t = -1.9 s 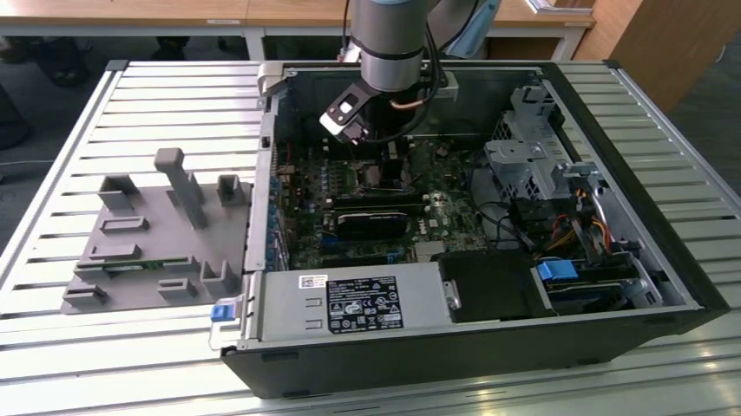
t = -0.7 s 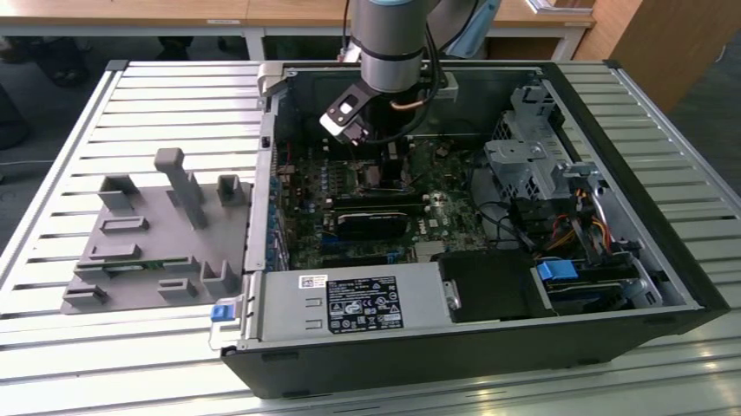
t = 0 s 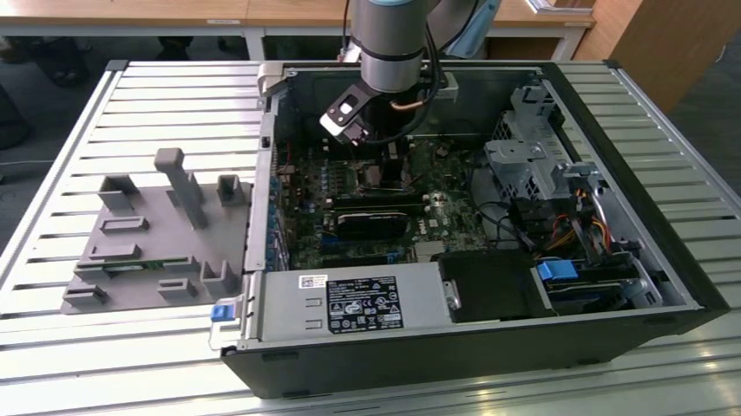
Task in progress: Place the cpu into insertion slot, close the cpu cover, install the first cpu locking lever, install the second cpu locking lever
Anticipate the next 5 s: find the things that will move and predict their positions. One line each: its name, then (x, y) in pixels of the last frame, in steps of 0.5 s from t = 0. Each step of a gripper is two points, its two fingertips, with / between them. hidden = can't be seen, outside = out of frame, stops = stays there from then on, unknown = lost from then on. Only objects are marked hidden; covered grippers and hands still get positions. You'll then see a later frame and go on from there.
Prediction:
gripper: (385, 195)/(381, 173) (385, 193)/(381, 171) (386, 191)/(381, 169) (385, 188)/(382, 174) (384, 184)/(383, 178) (384, 180)/(384, 179) (384, 178)/(384, 178) (384, 178)/(384, 178) (384, 177)/(384, 177) stops

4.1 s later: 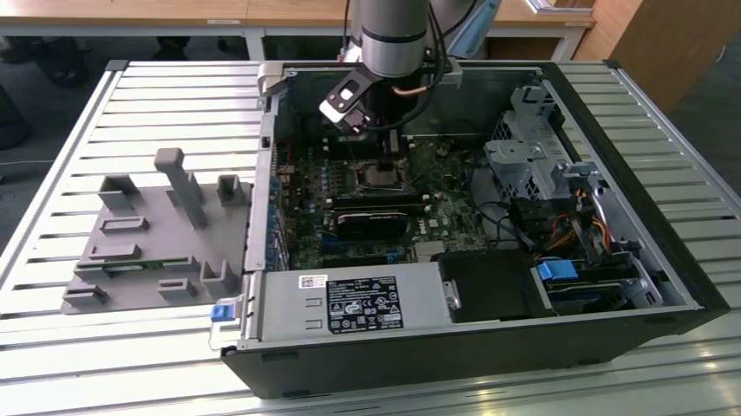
gripper: (384, 176)/(384, 176) (384, 174)/(384, 174) (385, 170)/(385, 170) (385, 166)/(385, 165) (386, 157)/(386, 157) (387, 150)/(387, 150) (388, 151)/(388, 150) (390, 154)/(390, 153) (402, 153)/(402, 152) (411, 152)/(410, 152) (416, 153)/(416, 152)

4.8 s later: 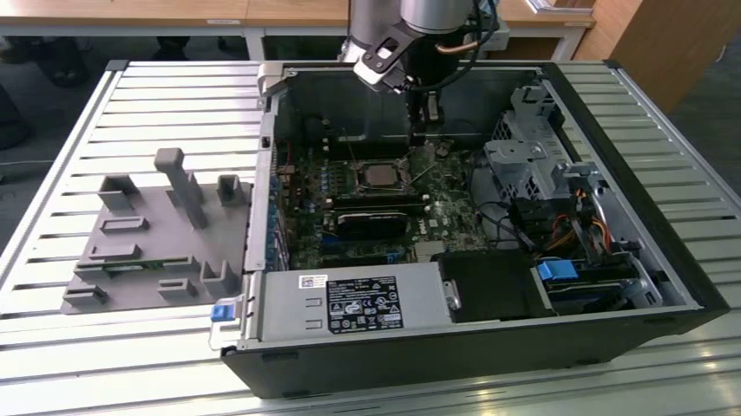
gripper: (415, 152)/(415, 152) (418, 153)/(418, 153) (420, 153)/(420, 153) (421, 152)/(421, 152) (425, 153)/(425, 153) (427, 153)/(427, 153) (430, 154)/(430, 153) (432, 154)/(432, 154) stops

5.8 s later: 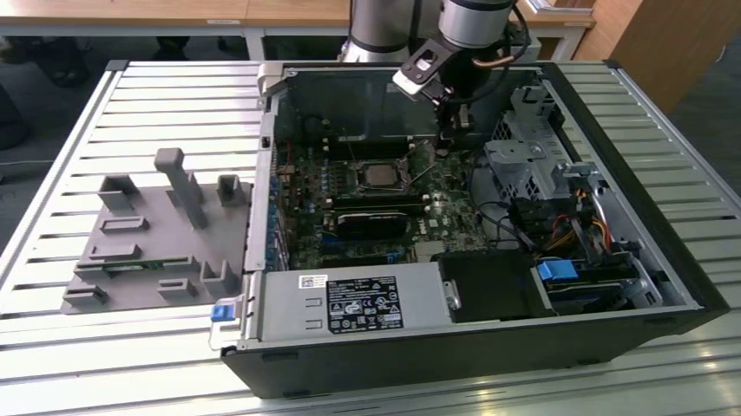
gripper: (440, 154)/(440, 154) (441, 155)/(441, 154) (441, 155)/(441, 155) (441, 156)/(441, 156) (441, 157)/(441, 157) (441, 158)/(441, 158) (441, 159)/(440, 159) (438, 159)/(438, 159) (435, 160)/(435, 159) (431, 160)/(431, 160) (426, 160)/(426, 160)

